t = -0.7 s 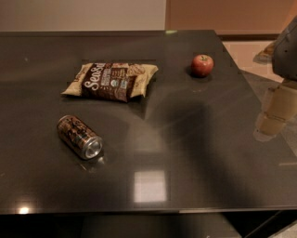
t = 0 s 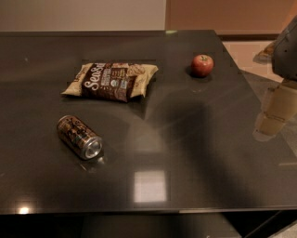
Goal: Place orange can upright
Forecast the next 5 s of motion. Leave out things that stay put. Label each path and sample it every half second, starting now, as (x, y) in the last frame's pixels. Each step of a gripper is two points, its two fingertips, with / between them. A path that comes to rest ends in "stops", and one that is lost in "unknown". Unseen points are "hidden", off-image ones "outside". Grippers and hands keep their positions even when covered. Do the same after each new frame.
orange can: (80, 137) (80, 137) (80, 137) (80, 137) (80, 137) (80, 137) (80, 137) (80, 137) (80, 138) (81, 136) (87, 129)
robot gripper: (261, 137)/(257, 59) (222, 132)/(226, 58) (183, 128)/(194, 58) (145, 127)/(163, 62) (110, 135)/(134, 74) (75, 142)/(104, 86) (54, 151)/(93, 96) (40, 160)/(92, 106) (49, 156)/(89, 116) (65, 145)/(88, 123) (75, 136)/(92, 118)

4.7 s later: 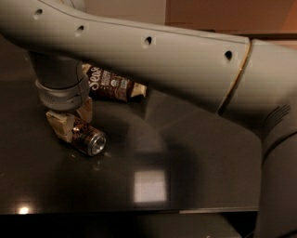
orange can: (82, 134) (90, 127) (98, 120) (108, 112) (124, 106) (121, 94) (118, 85) (112, 95) (109, 104) (106, 116) (103, 122)
robot gripper: (69, 141)/(88, 122) (77, 134)/(95, 116) (86, 126)/(101, 109) (98, 118)/(110, 102) (115, 109)/(125, 93) (116, 96)/(124, 79) (118, 91)/(124, 73) (113, 104)/(119, 83) (110, 113)/(116, 91) (106, 122)/(111, 102) (104, 128)/(109, 107)

